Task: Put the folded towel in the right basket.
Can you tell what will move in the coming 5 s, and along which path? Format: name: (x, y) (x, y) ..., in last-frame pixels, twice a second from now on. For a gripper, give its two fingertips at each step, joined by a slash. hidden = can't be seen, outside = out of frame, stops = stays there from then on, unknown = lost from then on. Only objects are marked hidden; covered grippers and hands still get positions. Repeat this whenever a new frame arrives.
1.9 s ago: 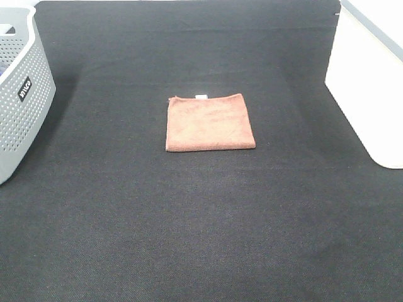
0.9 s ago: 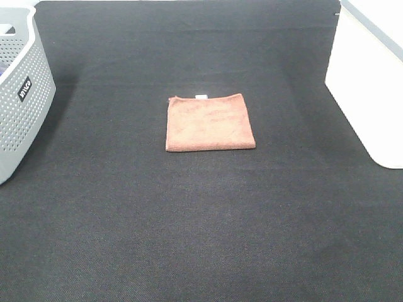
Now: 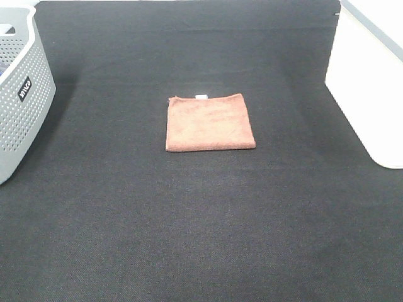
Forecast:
black robot gripper: outside outside outside outside outside outside outside (262, 69)/(300, 74) (255, 78)/(291, 83) (241, 93)/(275, 99) (228, 109)/(258, 116)

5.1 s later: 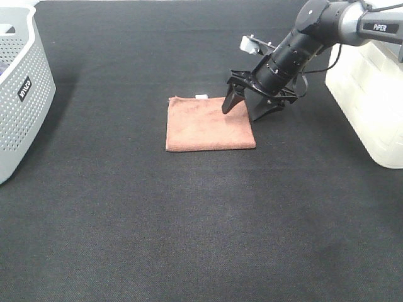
folded orange towel: (210, 123) (210, 123) (209, 123) (206, 121) (212, 99) (245, 49) (295, 7) (366, 6) (390, 19) hidden hidden
black robot gripper: (224, 113)/(254, 120) (225, 115)/(252, 120) (225, 117)/(248, 120) (219, 116)/(225, 114) (216, 82)/(221, 80) (234, 44)/(238, 42) outside outside outside outside outside

